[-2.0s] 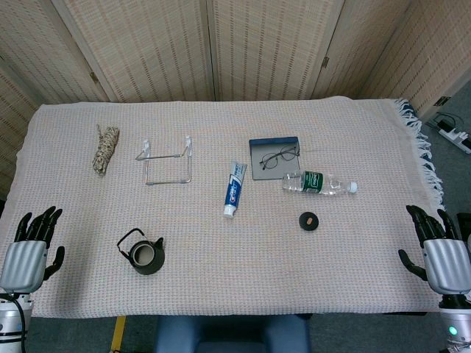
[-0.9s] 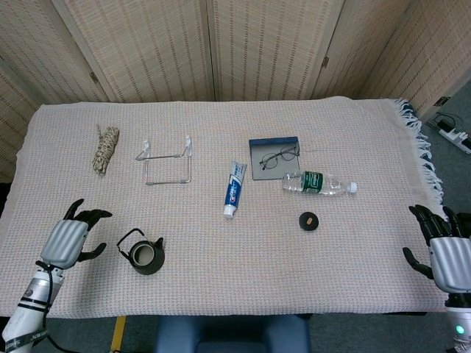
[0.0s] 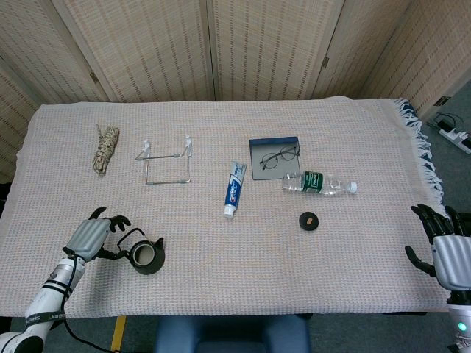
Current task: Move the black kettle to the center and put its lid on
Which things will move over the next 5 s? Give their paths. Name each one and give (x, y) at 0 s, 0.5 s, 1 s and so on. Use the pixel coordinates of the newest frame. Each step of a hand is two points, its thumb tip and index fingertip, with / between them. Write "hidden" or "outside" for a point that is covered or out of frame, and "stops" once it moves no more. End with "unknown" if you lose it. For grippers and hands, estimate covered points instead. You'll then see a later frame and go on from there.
black kettle: (144, 254) (144, 254) (144, 254) (141, 254) (137, 253) (152, 238) (189, 241) (225, 243) (248, 240) (254, 232) (253, 228)
left robot hand: (127, 253)/(130, 224) (131, 254)/(137, 224) (128, 248)/(134, 222) (126, 238)/(130, 223) (129, 234)/(132, 227) (146, 227)/(150, 222) (190, 228)/(195, 224) (232, 230)/(237, 226) (258, 229)/(263, 225) (265, 222)/(270, 217) (266, 218)/(274, 205)
right robot hand: (407, 247)/(412, 207) (410, 246)/(415, 207) (411, 246)/(416, 208) (412, 246)/(418, 209) (414, 246)/(420, 209) (420, 246)/(426, 210) (422, 250)/(429, 213) (428, 252)/(437, 214) (433, 252)/(443, 215) (435, 251)/(445, 214) (436, 250)/(446, 214)

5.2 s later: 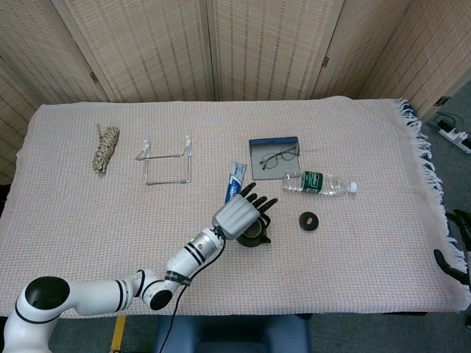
round black kettle lid: (308, 221) (308, 221) (308, 221) (308, 221) (308, 221) (308, 221) (308, 221) (308, 221) (308, 222) (301, 224) (271, 225)
left robot hand: (266, 218)/(277, 200) (250, 217)/(261, 206) (180, 206)/(196, 175) (119, 212)/(127, 180) (96, 220)/(101, 187) (91, 223)/(96, 190) (88, 224)/(92, 190) (85, 224)/(89, 191) (82, 224)/(86, 191) stops
right robot hand: (436, 251)/(447, 214) (433, 251)/(442, 214) (400, 246)/(397, 212) (369, 245)/(359, 209) (327, 234)/(311, 202) (313, 235)/(297, 208) (314, 234)/(301, 211) (312, 232)/(300, 212) (310, 232)/(298, 213) (302, 233)/(291, 214) (275, 234)/(259, 215)

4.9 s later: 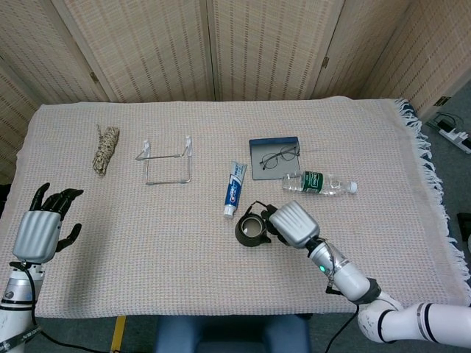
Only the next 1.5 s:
round black kettle lid: (275, 225) (253, 226) stops
right robot hand: (279, 235)/(263, 215) (257, 233)/(243, 215) (255, 233)/(237, 214) (264, 234)/(245, 208)

